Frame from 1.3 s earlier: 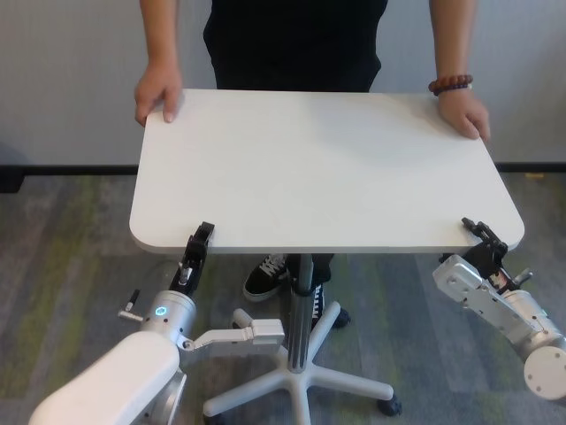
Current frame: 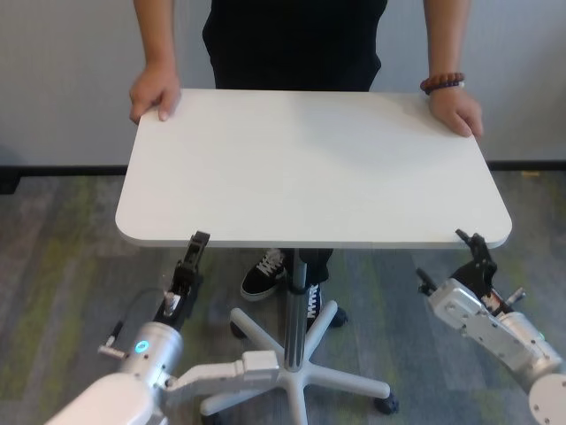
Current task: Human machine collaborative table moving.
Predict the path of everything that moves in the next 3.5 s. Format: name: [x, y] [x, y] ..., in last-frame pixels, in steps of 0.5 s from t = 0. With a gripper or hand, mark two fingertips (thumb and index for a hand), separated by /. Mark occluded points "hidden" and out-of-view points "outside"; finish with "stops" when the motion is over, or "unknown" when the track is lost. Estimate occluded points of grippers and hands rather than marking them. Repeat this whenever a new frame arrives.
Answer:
left gripper: [203, 234]/[196, 277] [196, 266]/[214, 312] [212, 273]/[241, 319] [232, 249]/[257, 303] [239, 236]/[264, 291] [221, 202]/[248, 254] [196, 189]/[225, 240] [193, 188]/[222, 239]
right gripper: [457, 231]/[419, 271] [440, 260]/[397, 298] [415, 251]/[371, 284] [393, 217]/[348, 249] [380, 202]/[336, 234] [371, 181]/[326, 218] [362, 178]/[319, 218] [362, 179]/[318, 218]
hand on the left: [163, 119]/[136, 123] [157, 123]/[131, 128] [158, 123]/[132, 129] [171, 96]/[155, 101] [207, 45]/[203, 51] outside outside outside
hand on the right: [468, 135]/[479, 137] [461, 129]/[473, 133] [462, 130]/[475, 133] [458, 134]/[477, 137] [424, 122]/[470, 132] [387, 105]/[443, 130] [382, 103]/[439, 133] [382, 103]/[438, 132]

